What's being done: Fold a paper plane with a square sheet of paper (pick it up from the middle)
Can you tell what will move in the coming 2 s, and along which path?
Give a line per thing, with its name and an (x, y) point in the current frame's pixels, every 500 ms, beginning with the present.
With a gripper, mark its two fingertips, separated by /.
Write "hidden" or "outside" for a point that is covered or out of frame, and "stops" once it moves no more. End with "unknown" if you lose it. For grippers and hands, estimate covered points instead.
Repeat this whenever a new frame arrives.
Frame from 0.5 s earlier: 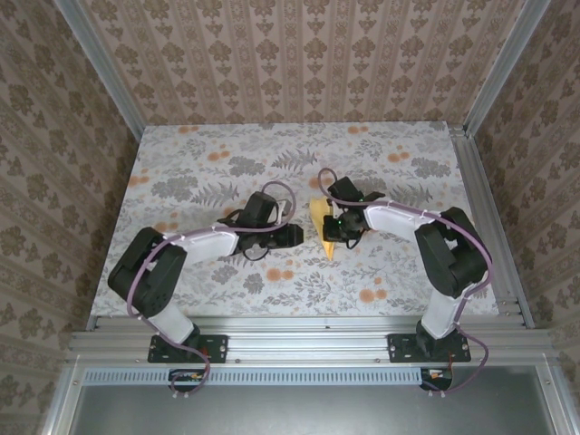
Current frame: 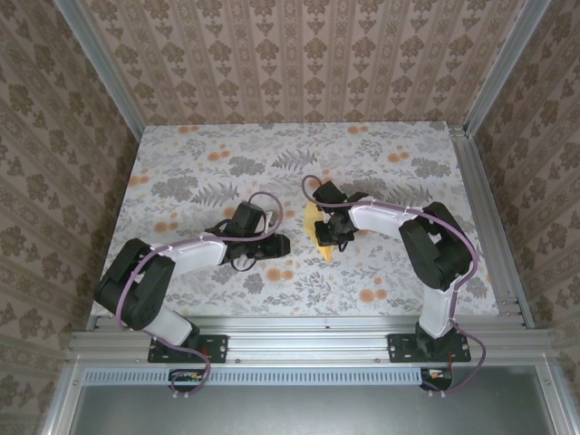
robot's left gripper: (279, 250)/(288, 249) (278, 251)/(288, 250) (280, 238)/(293, 238) (210, 203)/(239, 204) (178, 209)/(210, 210)
robot's right gripper: (322, 243)/(327, 243) (320, 242)/(324, 241) (320, 235)/(332, 233) (358, 200)/(383, 198) (386, 188)/(416, 190)

